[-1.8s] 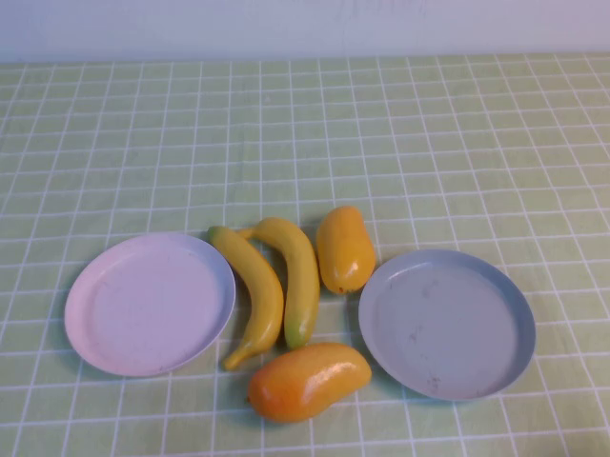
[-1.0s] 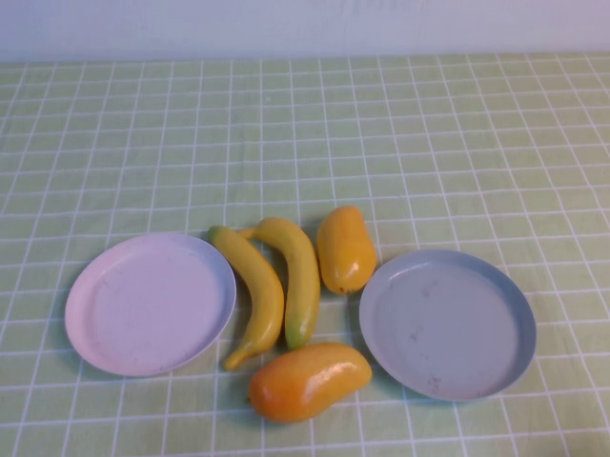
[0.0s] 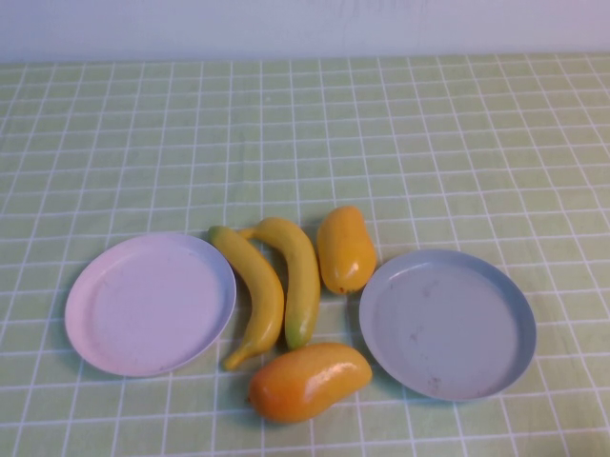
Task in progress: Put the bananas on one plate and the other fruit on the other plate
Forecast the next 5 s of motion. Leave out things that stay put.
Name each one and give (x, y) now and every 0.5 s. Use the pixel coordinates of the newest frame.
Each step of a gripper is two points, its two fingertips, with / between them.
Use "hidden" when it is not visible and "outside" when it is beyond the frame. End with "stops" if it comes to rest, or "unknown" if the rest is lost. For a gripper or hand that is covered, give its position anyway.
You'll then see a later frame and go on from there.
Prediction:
red-tinged orange mango: (308, 382) (308, 382) (308, 382) (308, 382) (308, 382) (307, 381) (306, 382) (254, 331) (156, 256) (130, 271) (143, 286)
robot's left gripper: outside outside (44, 340)/(44, 340) (265, 352)/(267, 355) (299, 326)/(324, 387) (304, 343)/(323, 403) (305, 359)/(320, 408) (293, 304)/(320, 349) (106, 239)/(150, 253) (115, 264)/(158, 275) (127, 266)/(176, 278)

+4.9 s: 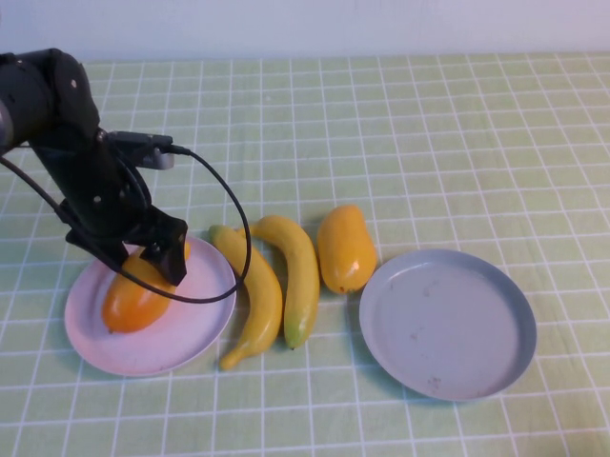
yellow-orange mango: (346, 248) (346, 248) (346, 248) (346, 248) (343, 249) (338, 249) (342, 175) (250, 192) (162, 278) (150, 314) (156, 326)
yellow banana: (297, 270) (297, 270) (297, 270) (297, 270) (293, 270) (285, 268) stops
yellow banana: (258, 296) (258, 296) (258, 296) (258, 296) (254, 296) (246, 293) stops
robot's left gripper: (127, 266)/(176, 278) (130, 198)/(174, 204) (307, 192)/(335, 211) (330, 204)/(380, 218) (319, 225)/(369, 234) (319, 232)/(363, 240) (337, 139)/(383, 156) (234, 116)/(285, 142) (149, 266)/(189, 300) (153, 288)/(191, 313) (144, 288)/(192, 319)

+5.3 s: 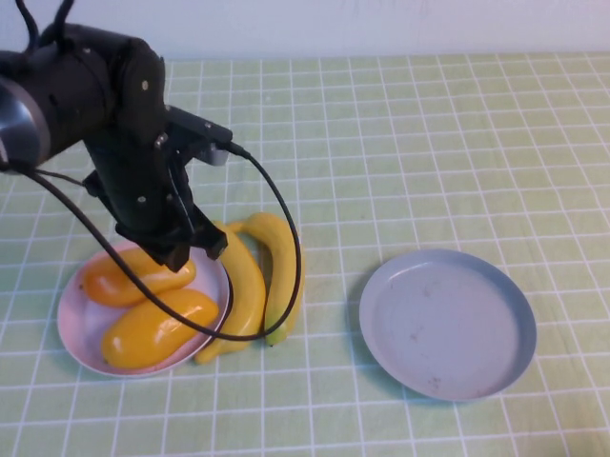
robot's left gripper: (169, 259)/(177, 263) (103, 232)/(103, 232) outside outside outside outside outside stops

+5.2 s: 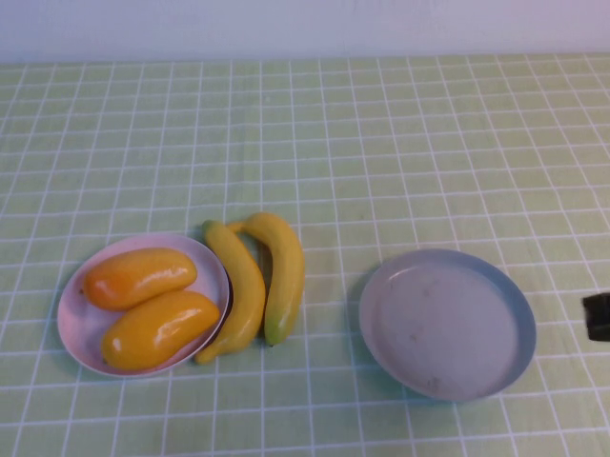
red-tinged orange mango: (139, 278) (139, 278) (139, 278) (133, 284) (130, 288) stops
yellow-orange mango: (158, 329) (158, 329) (158, 329) (150, 338) (144, 344) stops
yellow banana: (283, 267) (283, 267) (283, 267) (285, 268) (307, 232) (404, 246) (512, 302) (493, 318) stops
yellow banana: (243, 292) (243, 292) (243, 292) (250, 296) (254, 304) stops
pink plate: (144, 304) (144, 304) (144, 304) (138, 310) (133, 314) stops
robot's right gripper: (599, 330)/(599, 330) (307, 269)/(336, 258) (267, 243)/(301, 232) (271, 262)/(302, 251) (283, 238)/(308, 229) (422, 226)/(453, 217) (501, 283)/(533, 281) (484, 307)/(513, 305) (466, 263)/(513, 260) (299, 280)/(339, 265) (247, 307)/(282, 288)

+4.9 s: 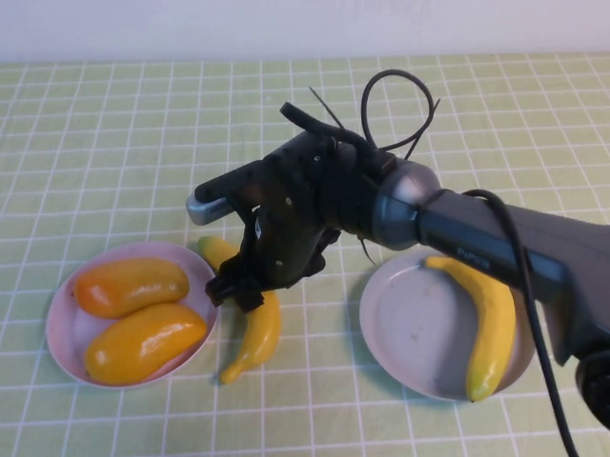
red-tinged orange mango: (130, 288) (128, 288) (119, 293) (121, 297) stops
yellow-orange mango: (144, 344) (142, 345) (132, 357) stops
yellow banana: (255, 306) (267, 302) (321, 231) (463, 301) (457, 319) (442, 325) stops
pink plate: (132, 314) (127, 320) (117, 329) stops
robot's right gripper: (246, 301)/(282, 282) (255, 311)/(279, 296) (313, 240)/(343, 229) (452, 310)/(485, 308) (446, 316)/(484, 314) (468, 280)/(508, 278) outside outside outside outside outside

